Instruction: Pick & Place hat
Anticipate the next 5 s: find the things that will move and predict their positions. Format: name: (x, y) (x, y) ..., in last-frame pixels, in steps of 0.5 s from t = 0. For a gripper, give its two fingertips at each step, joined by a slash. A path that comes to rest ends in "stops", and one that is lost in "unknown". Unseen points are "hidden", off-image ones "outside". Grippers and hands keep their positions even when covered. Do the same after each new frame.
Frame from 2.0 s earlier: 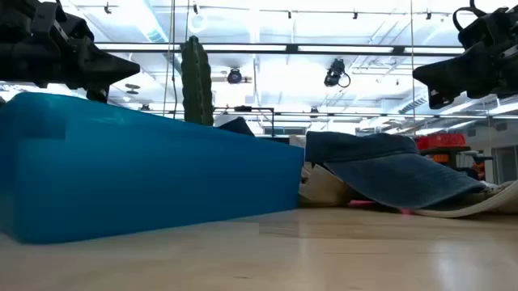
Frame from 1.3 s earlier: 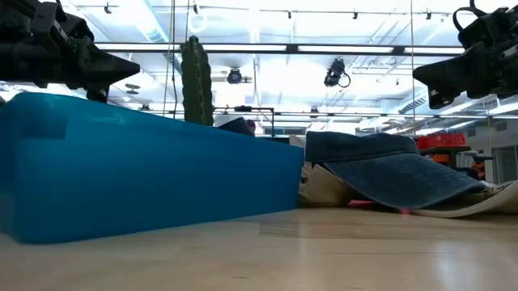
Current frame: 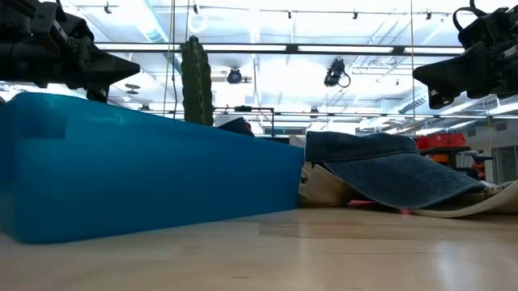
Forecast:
blue denim visor: (393, 168) (393, 168) (393, 168) (393, 168) (393, 168) (393, 168) (393, 168) (393, 168) (393, 168) (394, 169) (414, 150)
robot's left gripper: (141, 72)/(141, 71) (142, 71)/(142, 70) (142, 49)/(142, 49) outside outside outside outside outside outside stops
robot's right gripper: (416, 75)/(414, 77) (416, 75)/(414, 77) (416, 75)/(414, 77) outside outside outside outside/(391, 20) (383, 69)/(395, 91) (392, 129)/(404, 135) (398, 152)/(406, 155) (408, 127)/(408, 127)

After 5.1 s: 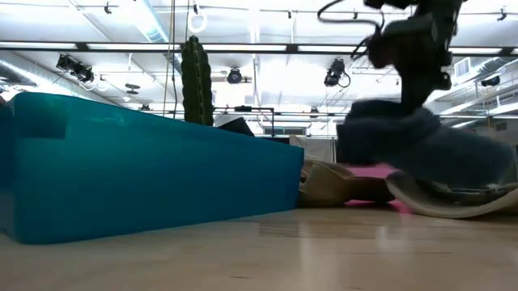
blue denim visor: (421, 144) (382, 70) (341, 78) (335, 121) (340, 145) (345, 156) (345, 170) hidden hidden hidden hidden
robot's right gripper: (407, 114)/(407, 114) (381, 45)/(381, 45) (345, 61)/(345, 61) (334, 109)/(334, 109) (333, 131)/(333, 131) (347, 146)/(347, 146) (341, 154)/(342, 154) (341, 135)/(346, 140) (317, 57)/(315, 73) (264, 81)/(263, 95) (237, 127)/(241, 136)

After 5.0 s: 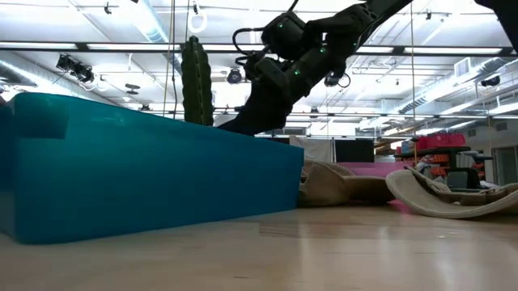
dark blue baseball cap: (212, 160) (213, 132) (215, 103) (250, 36) (257, 13) (258, 10) (255, 9) (253, 7) (248, 0) hidden (263, 0)
robot's right gripper: (237, 127)/(241, 136) (238, 131)/(238, 132) (249, 72)/(249, 72) outside outside outside outside outside outside outside outside

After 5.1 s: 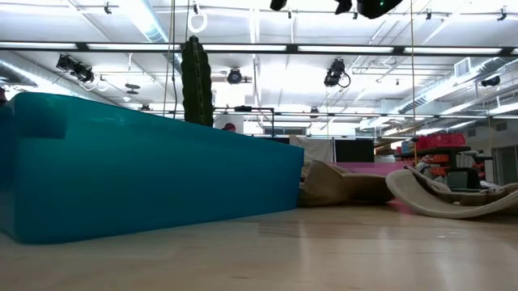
dark blue baseball cap: (263, 0) (261, 0) hidden hidden hidden (274, 0) (264, 3) (258, 4) (256, 2) (250, 0) hidden

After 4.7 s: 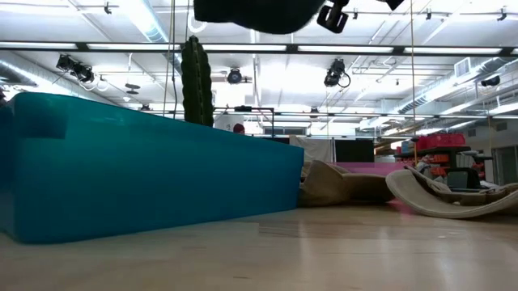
dark blue baseball cap: (257, 0) hidden hidden hidden hidden hidden (241, 0) (294, 57) (322, 113) (326, 136) (330, 146)
robot's right gripper: outside outside outside outside/(264, 9) outside outside outside (322, 27)/(322, 27) (342, 87)/(343, 87) (338, 118)/(339, 118) (349, 133)/(349, 134)

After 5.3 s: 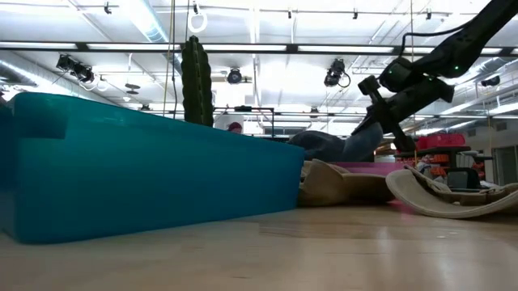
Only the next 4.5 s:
robot's left gripper: outside outside outside outside outside outside outside (177, 36)/(189, 14) (92, 86)/(124, 79) (103, 106)/(133, 106)
robot's right gripper: (353, 134)/(353, 134) (353, 140)/(353, 141) (353, 148)/(356, 151) (346, 135)/(364, 158) (365, 140)/(386, 158) (374, 118)/(389, 130) (395, 88)/(399, 92) (409, 71)/(411, 74) (407, 73)/(411, 78) (397, 71)/(409, 86)

